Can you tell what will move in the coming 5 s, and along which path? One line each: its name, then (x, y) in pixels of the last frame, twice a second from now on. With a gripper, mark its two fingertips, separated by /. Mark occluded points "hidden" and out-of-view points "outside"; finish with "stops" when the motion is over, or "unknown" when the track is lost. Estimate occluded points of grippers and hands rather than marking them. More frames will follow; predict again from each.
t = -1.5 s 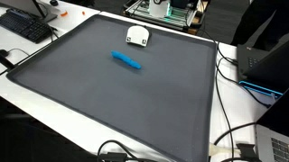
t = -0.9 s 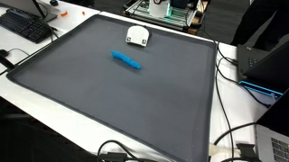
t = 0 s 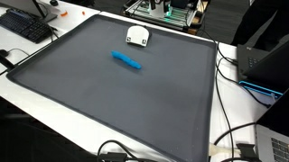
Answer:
white dough scraper: (137, 36) (137, 36) (137, 36) (137, 36) (137, 36) (137, 36) (137, 36) (137, 36) (136, 35) (135, 35) (135, 30)
gripper: (153, 10)/(166, 13) (150, 17)/(154, 24) (149, 20)/(149, 28) (146, 23)/(146, 31) (143, 27)/(142, 35) (141, 29)/(140, 37) (139, 32)/(137, 39) (139, 35)/(137, 41) (138, 39)/(137, 41) (137, 39)/(137, 40) (136, 34)/(135, 34)

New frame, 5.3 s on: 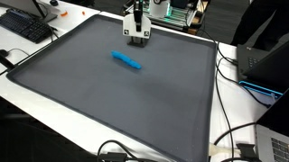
white dough scraper: (137, 26) (146, 26) (146, 33) (145, 40) (145, 40) (145, 44) (140, 52) (134, 59) (132, 63) (131, 65) (131, 66)
gripper: (139, 31)/(139, 31) (149, 31)/(150, 32) (150, 38)/(151, 39) (148, 43)/(149, 43) (148, 43)/(149, 44) (146, 46)/(147, 46) (141, 53)/(141, 54) (135, 59)/(136, 60) (134, 63)/(135, 63) (133, 64)/(134, 65) (133, 65)/(134, 65)

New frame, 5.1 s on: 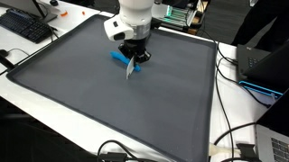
white dough scraper: (131, 66) (134, 67) (132, 64) (131, 61) (129, 58) (128, 59) (128, 59) (128, 61) (128, 61) (129, 62) (131, 62)
gripper: (133, 65)/(134, 66) (137, 66)/(137, 66) (143, 66)/(143, 66) (138, 61)/(138, 61) (129, 58)/(130, 58) (129, 57)/(130, 57) (130, 58)/(130, 58) (130, 60)/(130, 60) (130, 61)/(131, 61) (132, 61)/(132, 61) (135, 61)/(135, 62)

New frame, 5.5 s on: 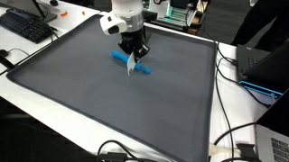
white dough scraper: (132, 63) (128, 57) (126, 56) (124, 55) (122, 56) (123, 57) (123, 58) (124, 58) (125, 58) (124, 56) (120, 52)
gripper: (135, 61)/(136, 62) (131, 57)/(131, 57) (124, 54)/(125, 54) (124, 55)/(124, 55) (125, 56)/(126, 56) (126, 57)/(126, 57) (127, 57)/(127, 58) (128, 58)/(129, 58) (128, 58)/(129, 58) (128, 57)/(129, 57) (123, 52)/(123, 53)

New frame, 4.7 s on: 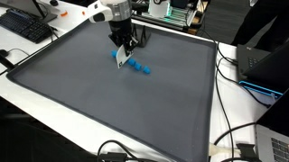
white dough scraper: (124, 55) (117, 50) (115, 49) (117, 51) (118, 52) (118, 53) (118, 51) (117, 45) (118, 39) (127, 29) (137, 25)
gripper: (126, 55)/(127, 55) (119, 50)/(120, 51) (117, 50)/(117, 50) (119, 51)/(119, 51) (120, 52)/(121, 53) (122, 54)/(123, 54) (123, 54)/(123, 54) (121, 51)/(121, 51) (119, 40)/(120, 41) (128, 30)/(128, 30) (141, 28)/(141, 28)

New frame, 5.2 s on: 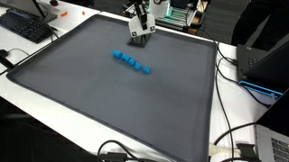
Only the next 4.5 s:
white dough scraper: (142, 25) (142, 29) (139, 31) (138, 33) (137, 34) stops
gripper: (145, 29)/(145, 29) (145, 32)/(145, 32) (141, 35)/(141, 35) (140, 36)/(140, 36) (139, 38)/(139, 38) (138, 39)/(138, 39) (137, 39)/(137, 40) (138, 39)/(137, 40) (137, 35)/(134, 41) (134, 27)/(132, 35)

